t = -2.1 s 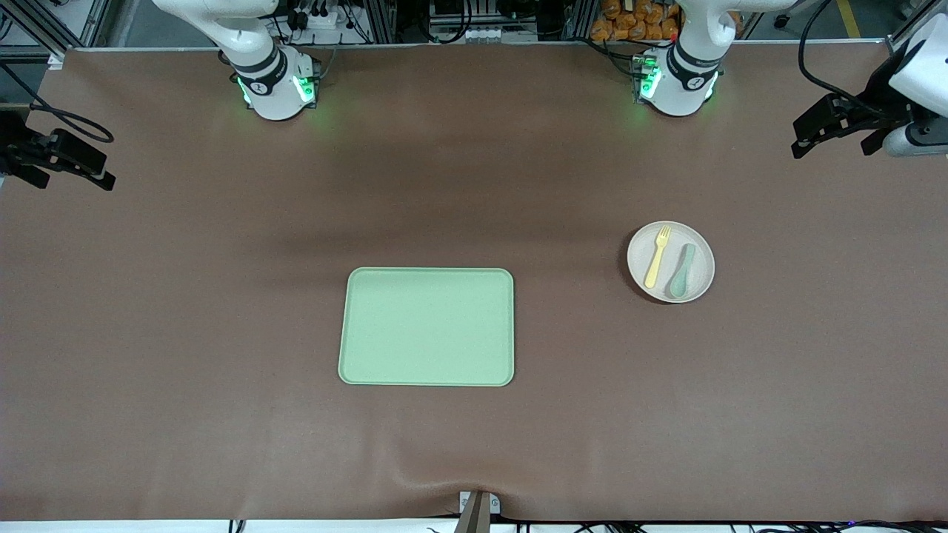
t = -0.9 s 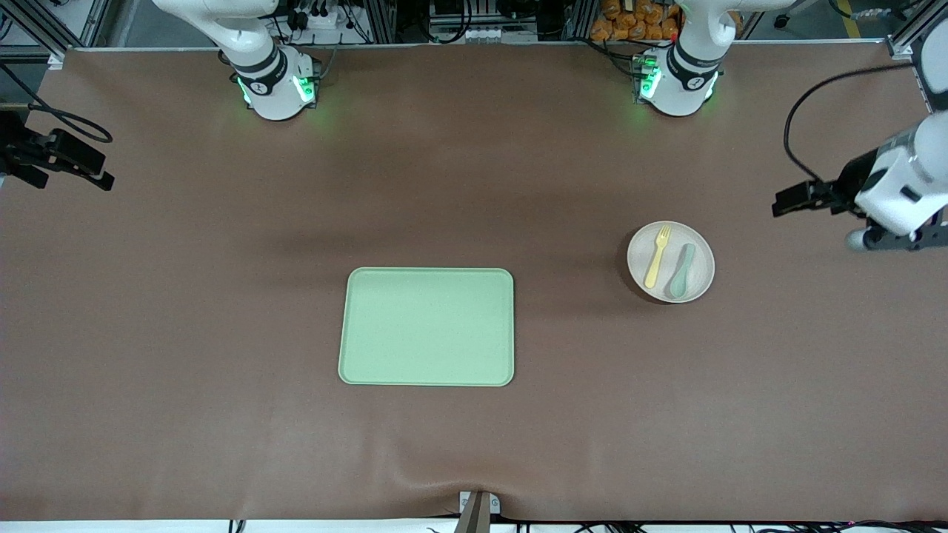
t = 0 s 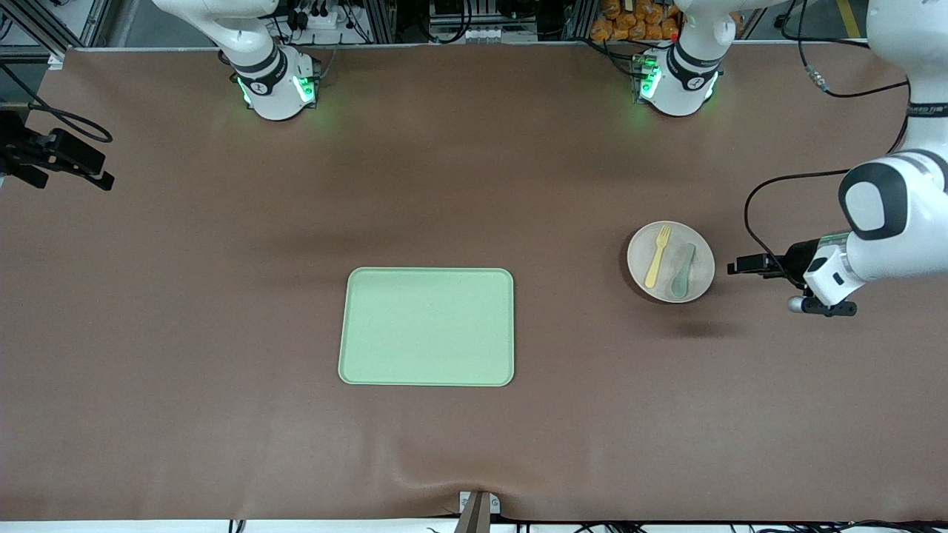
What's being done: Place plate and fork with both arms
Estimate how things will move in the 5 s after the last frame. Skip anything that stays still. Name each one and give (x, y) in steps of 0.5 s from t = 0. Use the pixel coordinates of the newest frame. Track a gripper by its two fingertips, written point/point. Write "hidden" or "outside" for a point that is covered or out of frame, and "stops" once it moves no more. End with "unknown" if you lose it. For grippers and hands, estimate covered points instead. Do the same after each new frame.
round beige plate: (671, 262) (671, 262) (671, 262) (671, 262) (663, 267) (653, 270) (608, 291) (530, 312) (490, 322) (462, 328) (455, 328)
yellow fork: (658, 256) (658, 256) (658, 256) (658, 256) (649, 265) (657, 268) (614, 291) (536, 309) (495, 318) (465, 322) (458, 323)
grey-green spoon: (683, 271) (683, 271) (683, 271) (683, 271) (677, 275) (667, 279) (625, 299) (549, 317) (509, 323) (480, 327) (473, 327)
robot's left gripper: (730, 271)/(763, 274) (718, 277)/(745, 285) (705, 276)/(724, 284) (703, 277)/(712, 282) (698, 278)/(702, 280) (691, 286)/(692, 286) (652, 305)/(653, 306) (575, 316)/(577, 316) (519, 322)/(521, 322) (497, 322)/(499, 322) (483, 319)/(499, 319)
robot's right gripper: (47, 182)/(109, 184) (47, 182)/(109, 184) (47, 182)/(109, 184) (48, 182)/(109, 184) (48, 182)/(109, 184) (48, 182)/(109, 184) (48, 183)/(109, 184) (48, 183)/(109, 185) (54, 189)/(114, 191) (76, 207)/(133, 210) (78, 211)/(133, 214)

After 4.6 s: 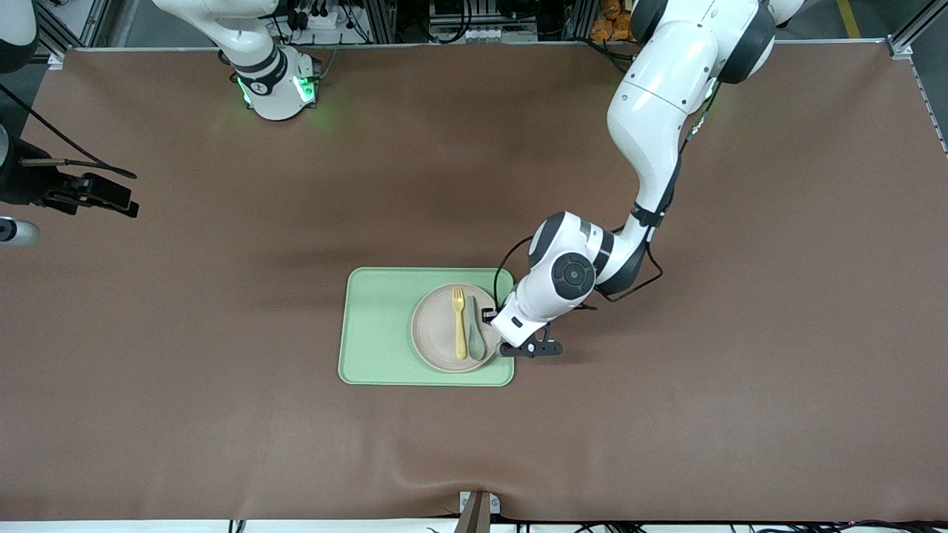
robot's left gripper: (497, 323)/(498, 323) (479, 320)/(501, 320) (502, 325)/(545, 325) (626, 302)/(677, 298) (746, 250)/(800, 242) (806, 214)/(866, 208) (814, 200)/(874, 194) (803, 186)/(863, 182) stops
robot's right gripper: (77, 208)/(134, 211) (80, 212)/(134, 216) (152, 230)/(200, 228) (265, 278)/(311, 274) (353, 301)/(396, 298) (403, 314)/(434, 314) (426, 320)/(453, 320) (431, 321)/(456, 321) (437, 316)/(459, 317) (439, 318)/(456, 318) (445, 320)/(453, 320)

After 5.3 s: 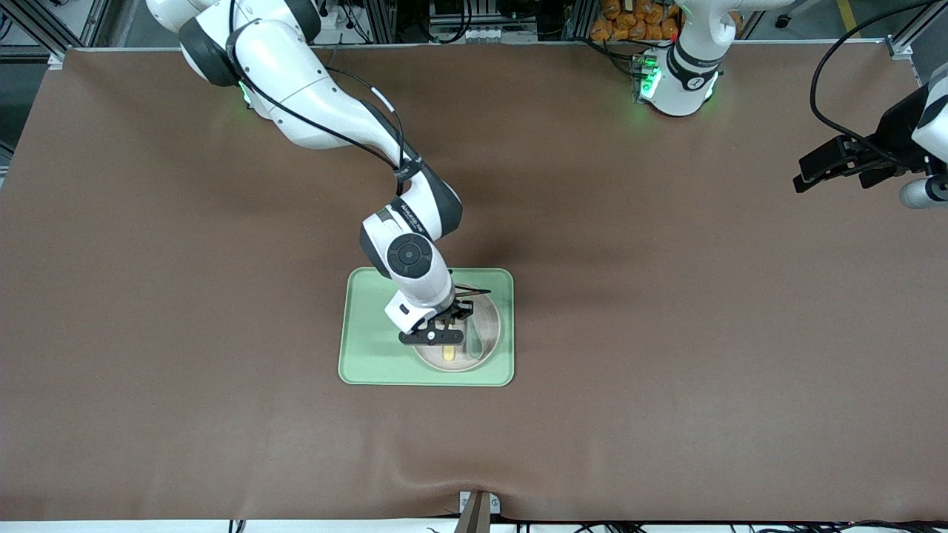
yellow fork: (450, 324) (447, 325) (431, 331) (391, 344) (378, 337) stops
robot's right gripper: (443, 321)/(452, 321) (444, 322)/(450, 322) (434, 321)/(440, 321) (381, 338)/(388, 339) (374, 331)/(381, 332) (373, 328)/(385, 330) (297, 314)/(339, 323) (200, 262)/(252, 267) (111, 216)/(169, 223) (101, 204)/(161, 206) (81, 206)/(143, 203)

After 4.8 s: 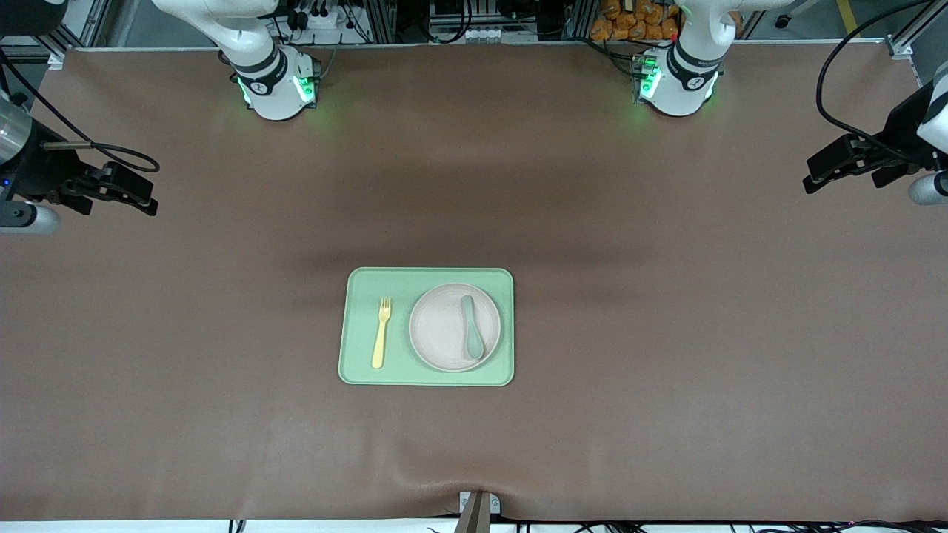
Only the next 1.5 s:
robot's right gripper: (93, 208)/(153, 209) (71, 202)/(132, 198) (59, 192)/(122, 189) (40, 195)/(104, 194)

